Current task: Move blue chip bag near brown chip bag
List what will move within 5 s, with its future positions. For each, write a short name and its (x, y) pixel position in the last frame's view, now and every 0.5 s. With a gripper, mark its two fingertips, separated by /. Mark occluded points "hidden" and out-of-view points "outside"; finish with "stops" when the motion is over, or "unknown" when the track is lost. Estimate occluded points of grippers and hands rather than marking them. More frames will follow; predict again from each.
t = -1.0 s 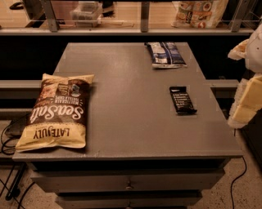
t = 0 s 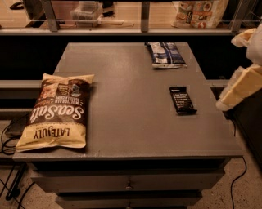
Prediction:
robot gripper: (220, 106)/(233, 42) (208, 87)/(228, 33) (203, 80)/(225, 31) (194, 77)/(217, 33) (169, 73)/(193, 39) (161, 71)/(185, 40) (158, 71)/(184, 41) (157, 65)/(185, 40) (157, 62)/(185, 42) (155, 64)/(181, 45) (154, 65)/(176, 49)

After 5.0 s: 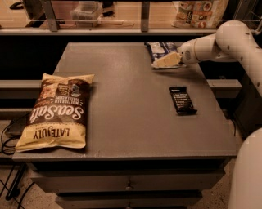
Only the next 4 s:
blue chip bag: (165, 55) (161, 53) (156, 51) (151, 47) (143, 40) (133, 40) (121, 52) (108, 64) (102, 73)
robot gripper: (154, 65)/(176, 49) (155, 61)/(170, 49) (156, 57)/(163, 49) (154, 51)/(157, 46) (149, 44)/(151, 38) (141, 43)/(143, 37) (131, 55)/(133, 48) (120, 66)/(122, 60) (113, 76)/(115, 70)

